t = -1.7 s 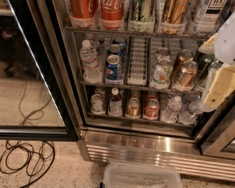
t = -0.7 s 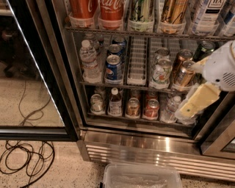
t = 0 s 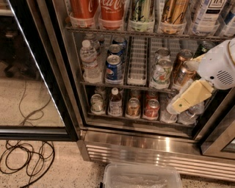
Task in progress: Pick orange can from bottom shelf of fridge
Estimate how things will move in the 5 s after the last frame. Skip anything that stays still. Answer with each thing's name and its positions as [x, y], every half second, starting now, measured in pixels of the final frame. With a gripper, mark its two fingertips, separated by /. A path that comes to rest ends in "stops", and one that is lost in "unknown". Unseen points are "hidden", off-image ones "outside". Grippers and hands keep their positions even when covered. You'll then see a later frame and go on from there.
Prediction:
robot gripper with yellow fingers: [169, 111]/[187, 64] [153, 114]/[178, 74] [140, 115]/[171, 83] [129, 115]/[164, 90] [125, 116]/[162, 94] [124, 119]/[160, 99] [123, 123]/[160, 109] [122, 125]/[159, 114] [121, 124]/[158, 116] [119, 124]/[156, 118] [118, 122]/[154, 119]

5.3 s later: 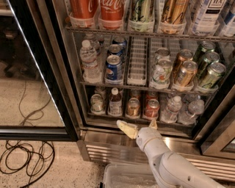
robot gripper with yellow fingers: [118, 122]/[153, 119] [120, 121]/[151, 119] [118, 121]/[151, 119] [117, 121]/[151, 119] [118, 120]/[150, 119] [119, 119]/[147, 118] [121, 117]/[143, 116] [120, 117]/[142, 115] [119, 116]/[142, 115] [119, 116]/[142, 113] [123, 114]/[138, 113]

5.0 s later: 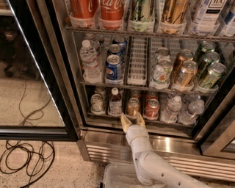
robot gripper with yellow fingers: [123, 114]/[138, 113] [124, 114]/[139, 113] [125, 113]/[140, 112] [125, 110]/[140, 110] [124, 109]/[141, 108] [124, 108]/[141, 107] [124, 106]/[141, 106] [125, 105]/[141, 104] [125, 104]/[141, 104] [126, 104]/[141, 104] [127, 103]/[143, 103]

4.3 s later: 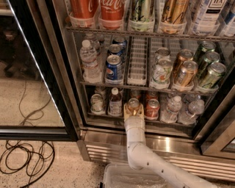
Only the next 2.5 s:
orange can: [133, 107] [134, 106] [135, 105] [136, 106] [137, 109] [137, 111]
orange can: [135, 98] [135, 99] [135, 99] [135, 101] [134, 105] [134, 107]
robot gripper with yellow fingers: [126, 104]/[141, 104] [127, 103]/[142, 103] [127, 102]/[143, 102] [128, 103]/[144, 103] [128, 107]/[145, 107] [128, 110]/[145, 109]

